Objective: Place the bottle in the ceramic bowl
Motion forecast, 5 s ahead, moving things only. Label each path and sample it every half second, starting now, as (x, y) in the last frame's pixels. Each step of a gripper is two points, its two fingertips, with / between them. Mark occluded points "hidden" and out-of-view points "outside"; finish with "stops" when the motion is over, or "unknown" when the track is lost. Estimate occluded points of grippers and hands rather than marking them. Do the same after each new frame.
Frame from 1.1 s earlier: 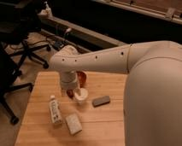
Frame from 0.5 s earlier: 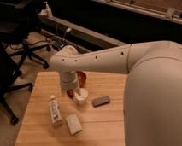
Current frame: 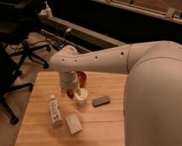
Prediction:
robot's right gripper: (64, 96)/(82, 94) (64, 96)/(82, 94) (64, 96)/(82, 94) (64, 96)/(82, 94) (64, 96)/(82, 94) (56, 94)/(73, 90) (42, 100)/(59, 93) (41, 105)/(57, 96) (46, 108)/(60, 99) (48, 112)/(62, 104) (47, 112)/(62, 104)

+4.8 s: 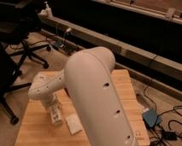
white labeled plastic bottle: (55, 111) (54, 111) (54, 109) (54, 100) (56, 87) (61, 79) (66, 70) (70, 67) (73, 68) (75, 68) hidden
robot's right gripper: (48, 112)/(63, 104) (49, 111)/(58, 106) (49, 109)/(57, 105) (49, 101)/(57, 97) (52, 85)/(60, 82) (57, 73)/(65, 71) (63, 65)/(71, 63) (67, 64)/(75, 63) (73, 64)/(75, 64) (73, 64)/(79, 64) (74, 68)/(80, 67)

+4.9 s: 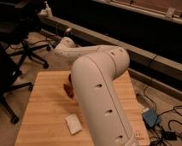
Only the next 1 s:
robot's right gripper: (74, 67)/(80, 66) (70, 69)/(83, 67) (70, 68)/(86, 65)

